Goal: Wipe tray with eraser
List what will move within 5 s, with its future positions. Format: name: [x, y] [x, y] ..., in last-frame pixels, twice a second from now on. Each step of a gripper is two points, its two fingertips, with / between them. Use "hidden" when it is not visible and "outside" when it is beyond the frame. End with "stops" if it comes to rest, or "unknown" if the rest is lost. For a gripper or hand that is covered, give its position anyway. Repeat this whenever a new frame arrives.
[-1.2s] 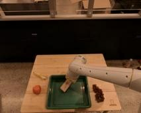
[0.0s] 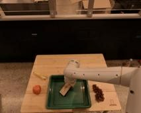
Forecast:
wooden eraser: [66, 89] [68, 87] [70, 86] [72, 84] [64, 87] [66, 92] [72, 91] [72, 84] [66, 87] [65, 92] [68, 94]
robot's right gripper: [68, 83]/[68, 82] [69, 84]/[69, 84] [77, 83]/[76, 82] [75, 79]/[74, 78] [66, 80]/[66, 80] [68, 85]/[67, 85] [75, 85]/[74, 84] [74, 79]/[74, 78] [68, 80]/[67, 79] [66, 86]/[65, 86] [72, 89]/[71, 89]

